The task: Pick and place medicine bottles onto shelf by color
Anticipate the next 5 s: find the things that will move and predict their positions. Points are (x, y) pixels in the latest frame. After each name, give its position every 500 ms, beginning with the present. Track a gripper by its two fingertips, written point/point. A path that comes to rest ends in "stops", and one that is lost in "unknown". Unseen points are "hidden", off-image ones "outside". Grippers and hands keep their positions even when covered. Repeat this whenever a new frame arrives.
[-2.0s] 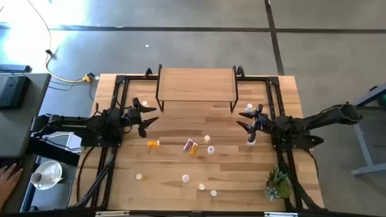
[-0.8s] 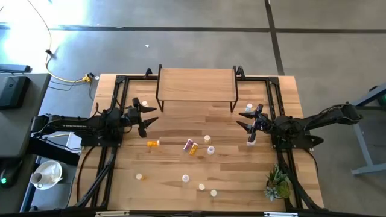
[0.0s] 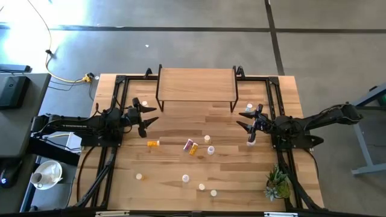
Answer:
robot's left gripper: (157, 110)/(159, 117) (157, 110)/(159, 117) (157, 110)/(159, 117) (150, 95)/(154, 102) (137, 92)/(143, 96) (139, 99)/(146, 103) (138, 101)/(144, 103) (139, 102)/(145, 104) (141, 103)/(147, 105) stops

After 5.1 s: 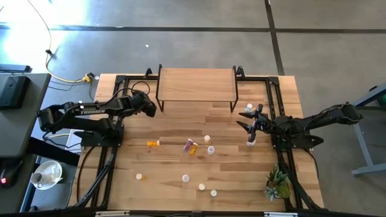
orange pill bottle with white cap: hidden hidden hidden (155, 64) (166, 68) hidden hidden hidden hidden (169, 74) (169, 74)
robot's left gripper: (143, 103)/(147, 104) (143, 91)/(146, 93) (140, 70)/(144, 71) (157, 62)/(160, 64) (166, 70)/(169, 72) (167, 73)/(170, 75) (168, 73)/(171, 75) (167, 73)/(172, 76) (166, 69)/(172, 73) (166, 71)/(170, 76) (167, 92)/(169, 98)

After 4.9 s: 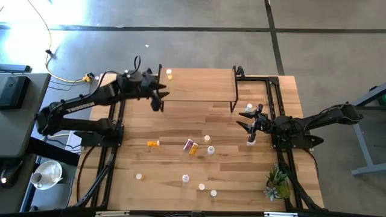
robot's left gripper: (166, 87)/(169, 93) (168, 109)/(169, 116) (170, 121)/(170, 128) (170, 121)/(170, 127) (170, 117)/(170, 123) stops
robot's right gripper: (236, 121)/(238, 114) (236, 121)/(238, 114) (236, 121)/(238, 114) (237, 119)/(239, 113) (239, 119)/(239, 113) (232, 122)/(233, 115) (221, 134)/(221, 127) (213, 149)/(212, 141) (210, 152)/(210, 145) stops

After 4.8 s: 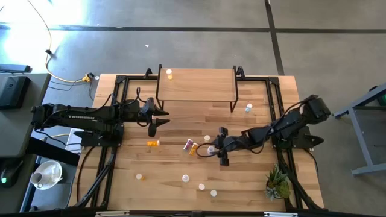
white medicine bottle with purple label: (210, 150) (210, 150) (210, 152) (215, 131) (220, 104) (226, 78) stops
robot's left gripper: (169, 114)/(170, 120) (169, 114)/(170, 120) (169, 114)/(170, 120) (169, 114)/(170, 120) (169, 115)/(170, 121) (169, 115)/(170, 121) (169, 115)/(170, 121) (169, 115)/(170, 121) (169, 115)/(170, 121) (167, 117)/(168, 123) (166, 124)/(166, 130)
robot's right gripper: (210, 153)/(210, 145) (210, 153)/(210, 147) (209, 154)/(209, 150) (208, 132)/(209, 128) (218, 95)/(220, 91) (226, 73)/(229, 70) (223, 74)/(226, 72) (222, 75)/(225, 73) (220, 73)/(226, 68) (218, 77)/(223, 71) (220, 92)/(224, 85)

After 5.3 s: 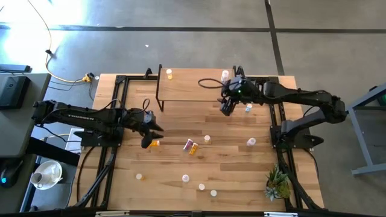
robot's left gripper: (163, 132)/(163, 138) (157, 153)/(154, 159) (144, 169)/(139, 174) (139, 172)/(132, 178) (139, 158)/(134, 166) (137, 166)/(133, 174) (134, 171)/(132, 179) (138, 172)/(137, 180) (140, 173)/(139, 181) (142, 172)/(141, 180) (142, 174)/(141, 178)

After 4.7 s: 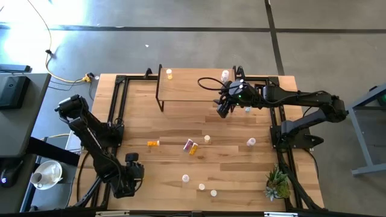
orange pill bottle with white cap: hidden hidden hidden (168, 124) (173, 92) (177, 67) hidden hidden hidden hidden hidden
robot's left gripper: (142, 172)/(141, 180) (142, 173)/(142, 177) (155, 156)/(154, 161) (170, 119)/(170, 124) (169, 76)/(170, 81) (179, 64)/(181, 68) (186, 66)/(188, 70) (187, 73)/(188, 77) stops
robot's right gripper: (214, 100)/(219, 94) (214, 100)/(219, 94) (214, 101)/(219, 94) (214, 101)/(219, 94) (214, 100)/(218, 94) (215, 99)/(219, 92) (217, 95)/(222, 89) stops

